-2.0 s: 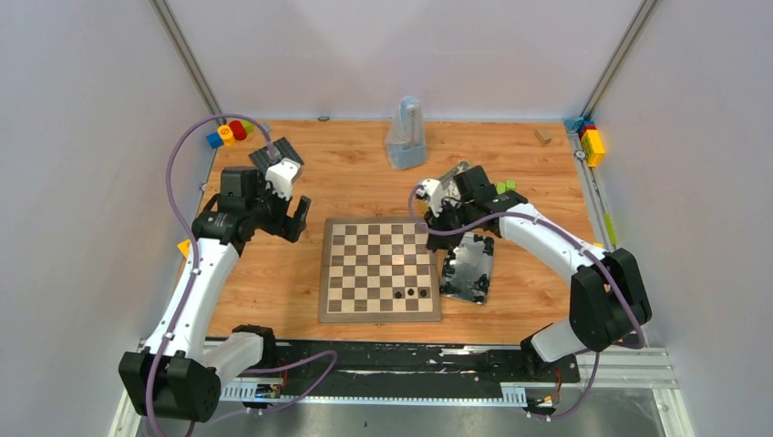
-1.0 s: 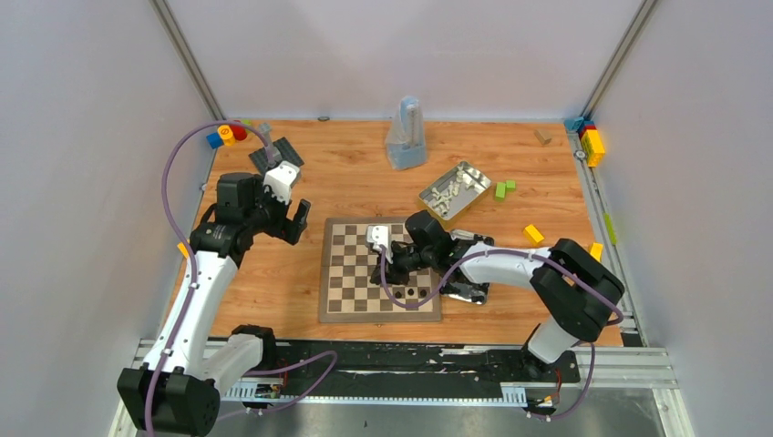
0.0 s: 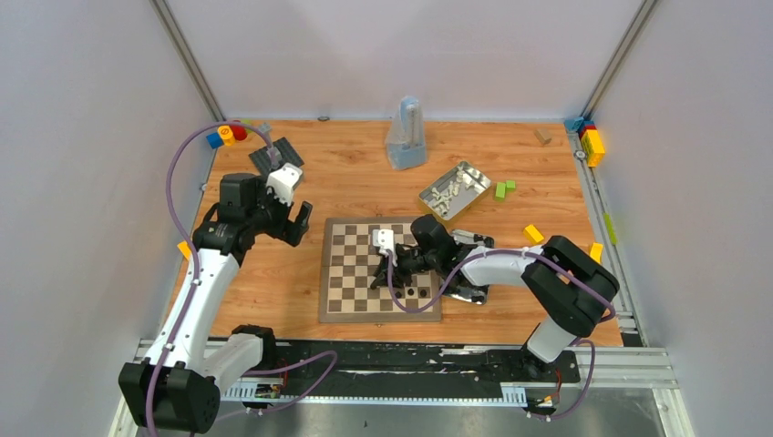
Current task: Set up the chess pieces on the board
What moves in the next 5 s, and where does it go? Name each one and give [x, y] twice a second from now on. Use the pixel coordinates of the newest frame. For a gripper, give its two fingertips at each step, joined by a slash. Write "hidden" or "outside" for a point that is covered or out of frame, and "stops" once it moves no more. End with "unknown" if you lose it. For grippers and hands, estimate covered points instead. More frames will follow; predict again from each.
robot's left gripper: [278, 209]/[307, 226] [298, 214]/[322, 236] [351, 241]/[360, 270] [373, 264]/[376, 287] [377, 273]/[378, 291] [374, 279]/[375, 290] [382, 287]/[382, 289] [388, 291]/[388, 293] [389, 288]/[388, 297] [385, 275]/[385, 298] [374, 252]/[377, 280]
robot's right gripper: [372, 283]/[373, 276] [388, 260]/[390, 250] [442, 219]/[448, 212] [453, 218]/[460, 212] [454, 218]/[460, 212] [454, 218]/[460, 212] [454, 219]/[460, 213] [454, 219]/[460, 214] [454, 220]/[460, 215] [464, 237]/[472, 230] [464, 282]/[470, 273]

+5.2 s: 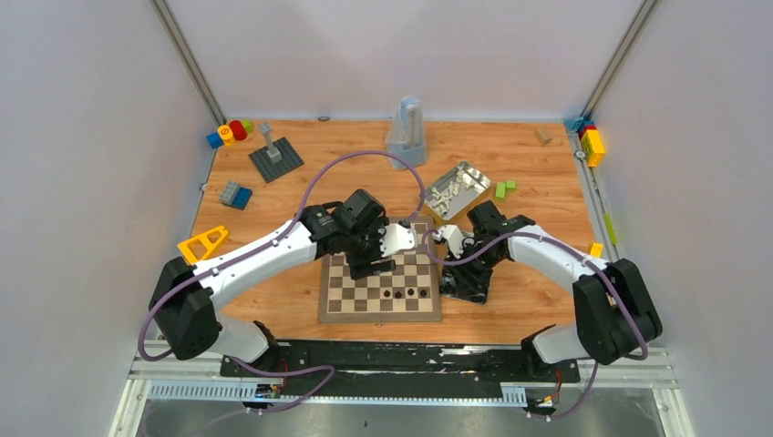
robot's left gripper: [370, 247]/[374, 274] [368, 246]/[372, 274] [366, 245]/[371, 273] [359, 231]/[368, 260] [364, 219]/[377, 242] [393, 219]/[402, 230] [403, 223]/[409, 229] [407, 228]/[411, 232] [407, 229]/[409, 231] [402, 233]/[404, 235] [404, 223]/[406, 226]
robot's right gripper: [459, 295]/[464, 286] [457, 293]/[461, 284] [455, 289]/[457, 286] [454, 274]/[455, 272] [419, 240]/[420, 238] [412, 238]/[412, 236] [411, 237]/[411, 235] [410, 236]/[411, 234] [411, 236]/[411, 234] [411, 236]/[416, 224] [411, 219]/[413, 213]

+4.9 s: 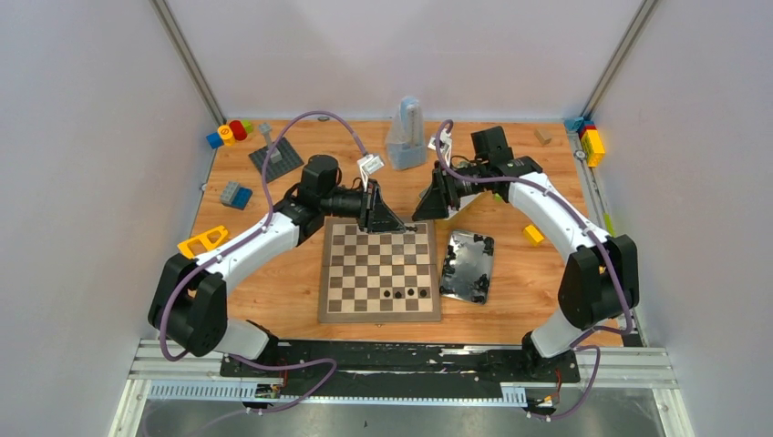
tall black chess piece: [408, 228] [407, 220] [407, 220] [407, 220] [406, 221] [405, 222] [409, 224] [405, 251] [397, 274] hidden hidden
robot's left gripper: [404, 226]/[406, 228] [404, 217]/[405, 219] [403, 217]/[404, 219] [402, 217]/[404, 219] [402, 217]/[403, 219] [397, 222]/[401, 228] [376, 220]/[388, 239] [302, 204]/[329, 222] [263, 209]/[295, 217] stops
robot's right gripper: [412, 218]/[415, 211] [411, 220]/[411, 216] [411, 220]/[411, 218] [411, 221]/[411, 219] [411, 221]/[411, 220] [413, 218]/[413, 217] [419, 220]/[420, 218] [410, 252]/[411, 249] [401, 275]/[402, 271] [385, 289]/[385, 285] [385, 292]/[384, 288]

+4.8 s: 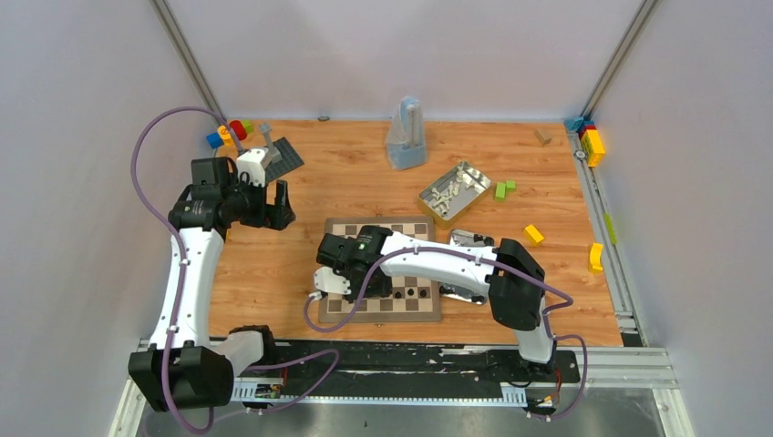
robot's left gripper: [262, 210]/[293, 216] [263, 210]/[294, 215] [263, 210]/[294, 215] [263, 210]/[294, 215] [262, 210]/[293, 215] [262, 209]/[293, 215] [263, 209]/[294, 215] [269, 208]/[298, 216] [282, 205]/[309, 219] [290, 208]/[316, 225] [293, 208]/[319, 226]
robot's right gripper: [386, 291]/[385, 287] [383, 297]/[383, 293] [381, 302]/[380, 298] [378, 301]/[377, 297] [375, 302]/[374, 299] [376, 306]/[374, 298] [375, 304]/[372, 288] [408, 263]/[411, 247] [457, 259]/[466, 247] [471, 257]/[482, 249] [472, 252]/[481, 247]

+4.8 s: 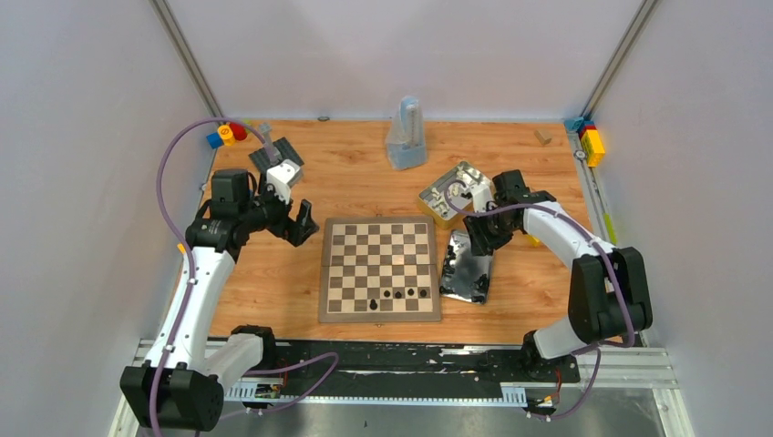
black chess piece: hidden hidden hidden hidden hidden hidden hidden [407, 235] [397, 235] [389, 234] [390, 233]
robot's left gripper: [293, 208]/[318, 227] [295, 210]/[320, 229] [296, 212]/[321, 230] [297, 212]/[321, 230] [297, 212]/[321, 230] [297, 213]/[321, 231] [297, 213]/[321, 232] [313, 211]/[332, 232] [366, 213]/[376, 223] [383, 224]/[389, 230] [387, 230]/[392, 235]
robot's right gripper: [473, 254]/[483, 248] [461, 258]/[468, 252] [452, 265]/[458, 259] [451, 271]/[456, 265] [448, 272]/[451, 267] [450, 270]/[454, 265] [452, 268]/[453, 266] [442, 249]/[443, 247] [396, 237]/[397, 234] stops

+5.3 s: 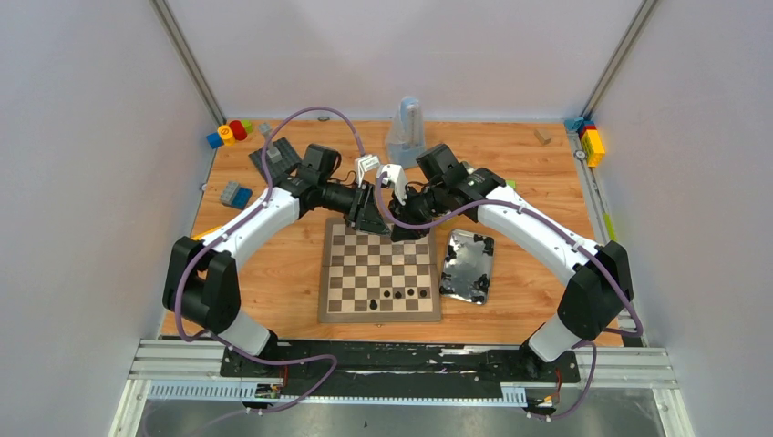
black chess piece: [390, 233] [391, 233] [393, 232] [398, 225] [403, 215] [404, 212] [404, 214] [403, 216] [406, 221] [417, 243] [423, 291]
robot's left gripper: [388, 231]/[392, 234] [390, 234]/[392, 235] [390, 233]/[391, 235] [394, 220]/[395, 222] [400, 208]/[401, 211] [402, 207]/[402, 210] [401, 209]/[402, 212] [402, 211]/[402, 214] [398, 215]/[401, 228] [373, 206]/[386, 232] [321, 197]/[345, 217]
robot's right gripper: [393, 238]/[393, 236] [393, 238]/[394, 236] [395, 237]/[398, 227] [415, 204]/[419, 196] [411, 212]/[413, 207] [407, 214]/[407, 211] [406, 215]/[406, 213] [406, 214]/[406, 213] [407, 214]/[407, 213] [419, 249]/[420, 247] [427, 298]/[427, 294]

